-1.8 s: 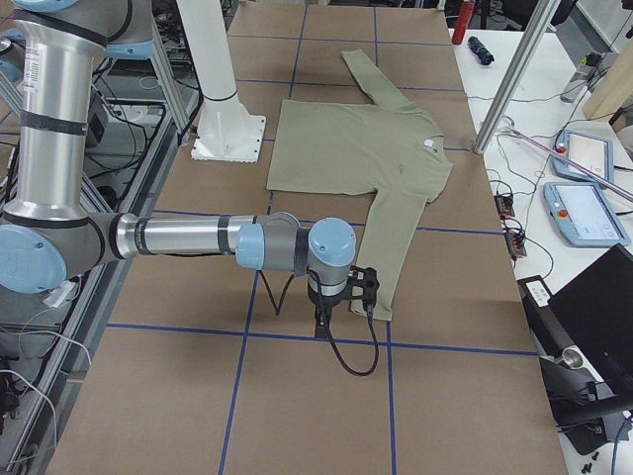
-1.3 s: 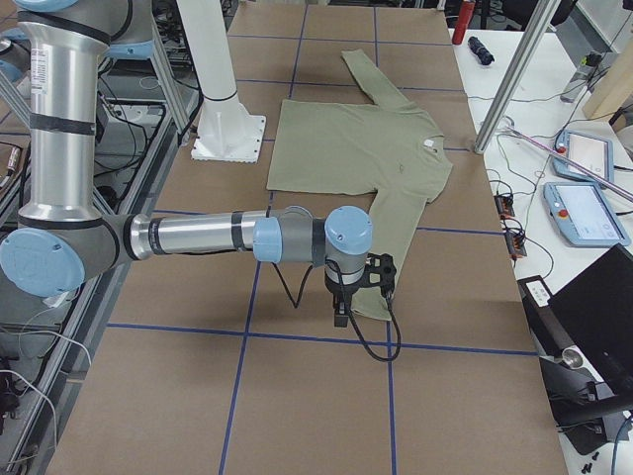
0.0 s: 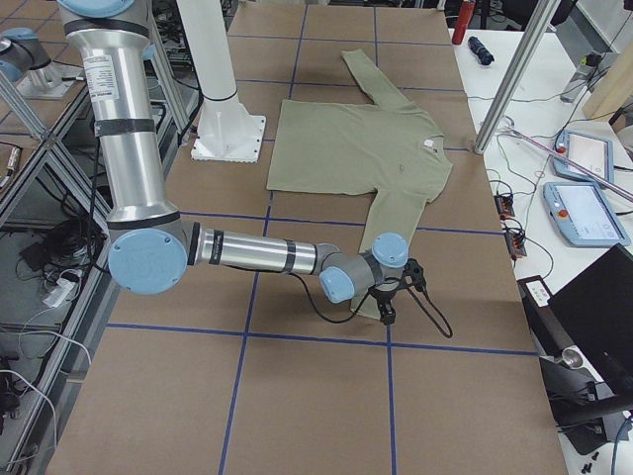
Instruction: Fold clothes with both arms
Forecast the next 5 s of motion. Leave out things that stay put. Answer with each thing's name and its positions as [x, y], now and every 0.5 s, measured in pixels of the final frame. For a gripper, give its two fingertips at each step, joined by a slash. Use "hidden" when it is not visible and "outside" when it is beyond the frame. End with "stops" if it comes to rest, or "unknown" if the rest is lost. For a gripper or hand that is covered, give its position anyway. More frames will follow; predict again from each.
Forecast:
olive green long-sleeve shirt: [368, 163] [368, 163] [368, 163] [368, 162] [368, 161] [366, 155] [363, 149] [361, 143] stops
robot's right gripper: [374, 291]/[384, 319] [369, 296]/[378, 322] [368, 298]/[375, 320] [370, 304]/[372, 312] [374, 290]/[374, 292] [397, 221]/[397, 222] [406, 137]/[406, 138] [392, 85]/[392, 86] [380, 95]/[381, 95] [377, 85]/[378, 88] [375, 71]/[379, 86]

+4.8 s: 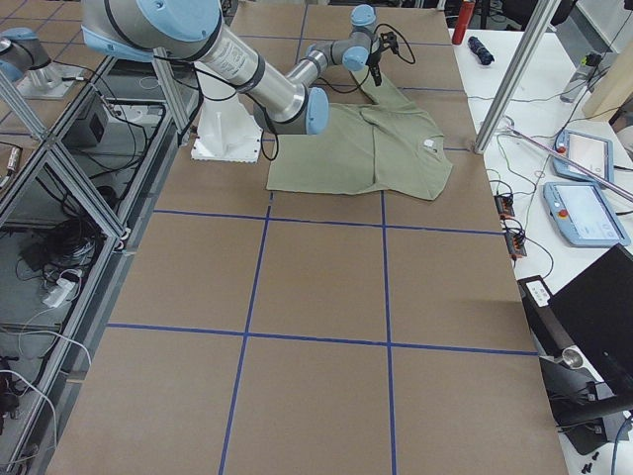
robot's left gripper: outside/[368, 6] outside/[370, 7] [368, 21]/[369, 28] [358, 36]/[363, 42] [354, 42]/[359, 50] [351, 47]/[355, 55] [351, 49]/[354, 56] [350, 48]/[353, 56] [349, 48]/[352, 56] [349, 50]/[352, 57] [351, 54]/[351, 56]
robot's right gripper: [374, 76]/[378, 85] [380, 72]/[383, 88] [391, 99]/[392, 117] [399, 140]/[403, 159] [393, 156]/[399, 175] stops

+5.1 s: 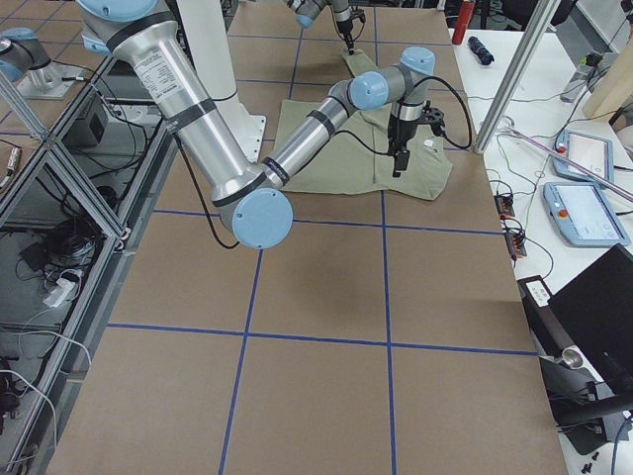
robot's left gripper: [351, 55]/[351, 55] [352, 54]/[352, 54] [369, 58]/[369, 58] [393, 62]/[393, 63] [402, 85]/[402, 85] [380, 116]/[381, 116] [372, 135]/[373, 135] [355, 149]/[362, 153] [357, 142]/[364, 148] [354, 113]/[357, 121] [346, 88]/[344, 97]
robot's right gripper: [390, 157]/[395, 177] [385, 163]/[390, 183] [362, 185]/[366, 206] [345, 215]/[348, 239] [341, 221]/[343, 245] [342, 223]/[343, 247] [343, 223]/[344, 247] [344, 223]/[346, 247] [350, 212]/[351, 236] [342, 188]/[339, 211] [317, 173]/[312, 193]

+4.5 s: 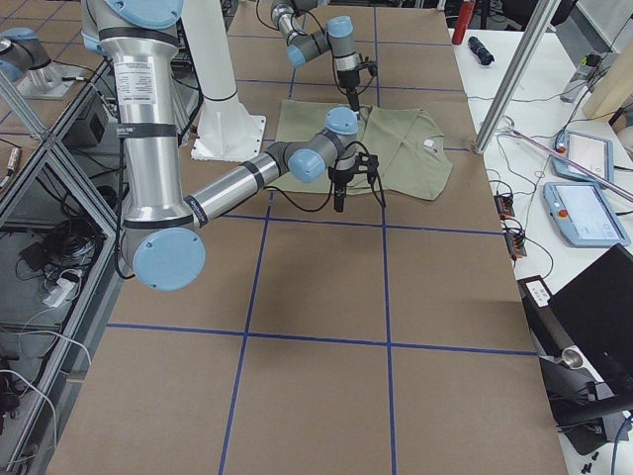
robot's left gripper: [354, 113]/[357, 121] [346, 88]/[344, 97] [338, 71]/[335, 81] [338, 70]/[335, 80] [338, 71]/[334, 81] [338, 72]/[334, 81] [338, 72]/[334, 81] [338, 71]/[334, 81] [338, 71]/[334, 81] [329, 75]/[327, 85] [305, 89]/[305, 99]
robot's right gripper: [342, 188]/[340, 211] [317, 173]/[312, 193] [290, 171]/[286, 190] [278, 172]/[275, 189] [278, 173]/[275, 189] [276, 180]/[272, 197] [275, 181]/[272, 197] [273, 186]/[272, 192] [273, 186]/[273, 187] [276, 173]/[276, 174] [282, 168]/[282, 169]

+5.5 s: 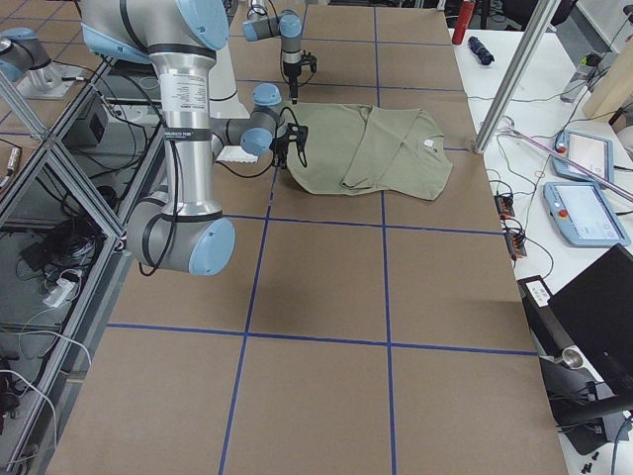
olive green long-sleeve shirt: [364, 149] [365, 149] [365, 149] [365, 149] [366, 149] [363, 147] [350, 146] [337, 145] [340, 146] [350, 148] [359, 148]
robot's left gripper: [293, 93]/[294, 104] [288, 95]/[289, 108] [285, 99]/[286, 110] [285, 102]/[286, 110] [285, 105]/[285, 106] [284, 97]/[285, 97] [279, 83]/[279, 83] [265, 75]/[265, 75] [267, 70]/[267, 71] [314, 70]/[315, 70] [346, 72]/[346, 73]
robot's right gripper: [285, 168]/[285, 168] [286, 168]/[286, 169] [287, 167]/[287, 168] [289, 166]/[289, 167] [290, 167]/[290, 167] [291, 167]/[291, 168] [273, 165]/[273, 165] [246, 152]/[246, 153] [265, 146]/[265, 147] [309, 142]/[309, 143] [351, 144]/[351, 145]

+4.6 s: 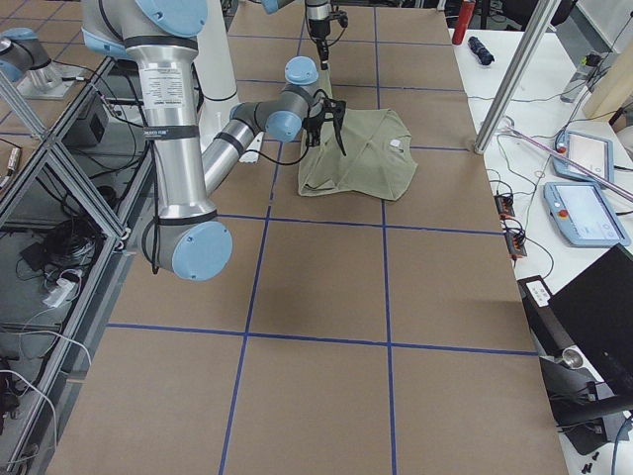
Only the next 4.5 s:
olive green long-sleeve shirt: [353, 148] [361, 148] [365, 148] [368, 148] stops
robot's left gripper: [326, 70]/[326, 70] [351, 74]/[352, 74] [369, 86]/[369, 86] [380, 94]/[381, 94] [389, 95]/[389, 95] [391, 97]/[391, 97] [391, 97]/[392, 98] [389, 92]/[395, 99] stops
robot's right gripper: [320, 144]/[320, 145] [362, 145]/[362, 146] [391, 153]/[391, 154] [404, 165]/[404, 166] [406, 175]/[406, 175] [407, 175]/[406, 176] [407, 175]/[406, 176] [408, 169]/[403, 187] [386, 164]/[381, 185] [351, 165]/[345, 186]

